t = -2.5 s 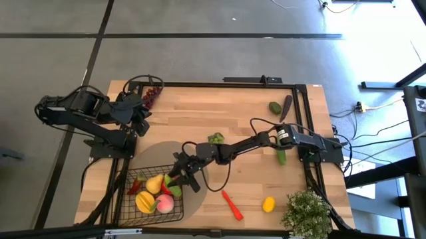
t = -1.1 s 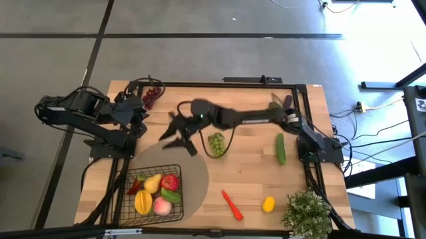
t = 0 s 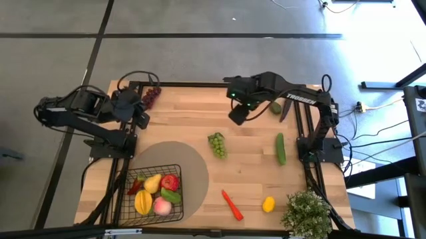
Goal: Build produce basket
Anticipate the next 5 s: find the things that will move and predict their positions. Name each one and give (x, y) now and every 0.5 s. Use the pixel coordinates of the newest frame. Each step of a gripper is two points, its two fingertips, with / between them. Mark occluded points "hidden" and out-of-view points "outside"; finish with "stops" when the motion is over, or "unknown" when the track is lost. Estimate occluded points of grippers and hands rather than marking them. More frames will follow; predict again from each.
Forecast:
green cucumber: (281, 149) (281, 149) (281, 149) (281, 149) (284, 151) (279, 149) (254, 138) (218, 126) (193, 131) (183, 149) (180, 161)
robot's right gripper: (240, 111)/(245, 106) (258, 111)/(264, 106) (272, 129)/(280, 127) (276, 144)/(282, 143) (279, 147)/(286, 146) (280, 147)/(284, 146) (249, 135)/(252, 134) (211, 123)/(213, 121) (189, 130)/(189, 127) (183, 152)/(182, 147) (181, 163)/(180, 158)

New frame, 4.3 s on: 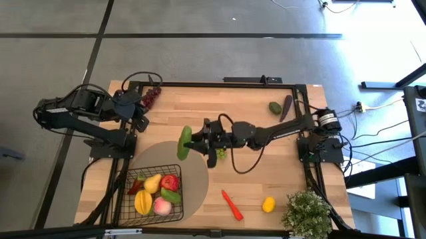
green cucumber: (184, 143) (182, 159) (177, 164) (170, 174) (168, 181) (170, 185) (171, 187) (171, 188) (169, 194) (167, 199) (167, 200)
robot's right gripper: (184, 144)/(184, 140) (181, 160)/(181, 156) (180, 163)/(179, 159) (166, 178)/(165, 174) (169, 185)/(168, 181) (171, 186)/(170, 182) (172, 188)/(170, 181) (171, 184)/(169, 177) (171, 181)/(168, 173) (170, 153)/(170, 146) (192, 143)/(195, 139)

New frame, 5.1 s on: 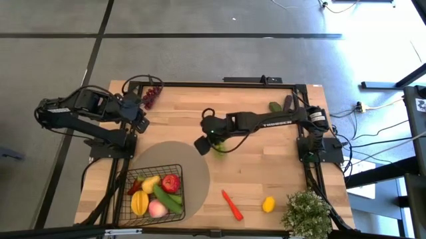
green grape bunch: (218, 145) (218, 145) (218, 145) (218, 145) (218, 145) (217, 145) (216, 145) (213, 144) (206, 140) (186, 132) (170, 145)
robot's right gripper: (198, 144)/(203, 141) (216, 140)/(222, 137) (215, 141)/(221, 138) (219, 142)/(224, 139) (220, 139)/(224, 137) (220, 139)/(223, 137) (215, 142)/(219, 140) (215, 142)/(217, 141) (207, 137)/(207, 137) (190, 129)/(190, 129) (171, 142)/(171, 142)

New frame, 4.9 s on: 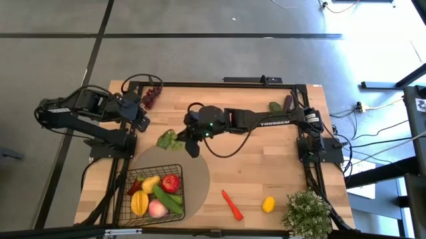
green grape bunch: (170, 141) (167, 160) (162, 177) (164, 187) (167, 191) stops
robot's right gripper: (174, 139)/(174, 139) (170, 157)/(170, 157) (164, 173)/(164, 173) (165, 183)/(165, 183) (170, 186)/(170, 186) (171, 186)/(171, 184) (170, 185)/(170, 184) (170, 184)/(169, 181) (168, 183)/(167, 179) (171, 160)/(171, 155) (187, 125)/(188, 121)

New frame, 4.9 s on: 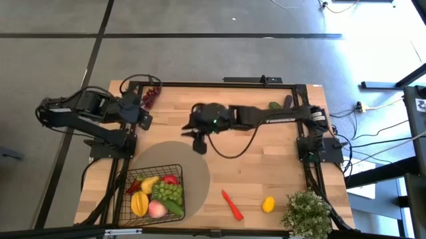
robot's left gripper: (146, 111)/(149, 113) (149, 106)/(153, 108) (159, 101)/(162, 103) (167, 101)/(170, 102) (183, 101)/(184, 104) (181, 97)/(182, 100) stops
robot's right gripper: (181, 134)/(182, 129) (217, 107)/(218, 102) (248, 104)/(250, 101) (264, 104)/(268, 102) (270, 107)/(274, 105) (267, 105)/(271, 103) (268, 105)/(272, 103) (268, 103)/(272, 102) (268, 106)/(279, 101) stops

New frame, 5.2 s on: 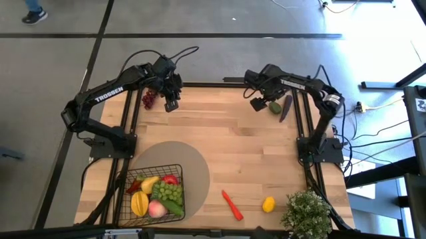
dark green avocado: (275, 108) (275, 108) (275, 108) (275, 108) (275, 108) (275, 108) hidden hidden hidden (190, 124) (176, 148)
robot's left gripper: (180, 95)/(181, 98) (180, 95)/(181, 98) (180, 95)/(181, 98) (180, 95)/(181, 98) (180, 95)/(181, 98) (180, 95)/(181, 98) (180, 95)/(181, 98) (180, 95)/(181, 98) (182, 102)/(182, 105) (167, 111)/(166, 115) (157, 115)/(156, 119)
robot's right gripper: (267, 106)/(277, 100) (270, 107)/(279, 99) (271, 106)/(279, 99) (269, 111)/(277, 103) (271, 109)/(279, 101) (271, 113)/(277, 107) (268, 116)/(272, 111) (244, 112)/(246, 107) (220, 116)/(223, 110) (187, 128)/(189, 121) (171, 152)/(170, 145)

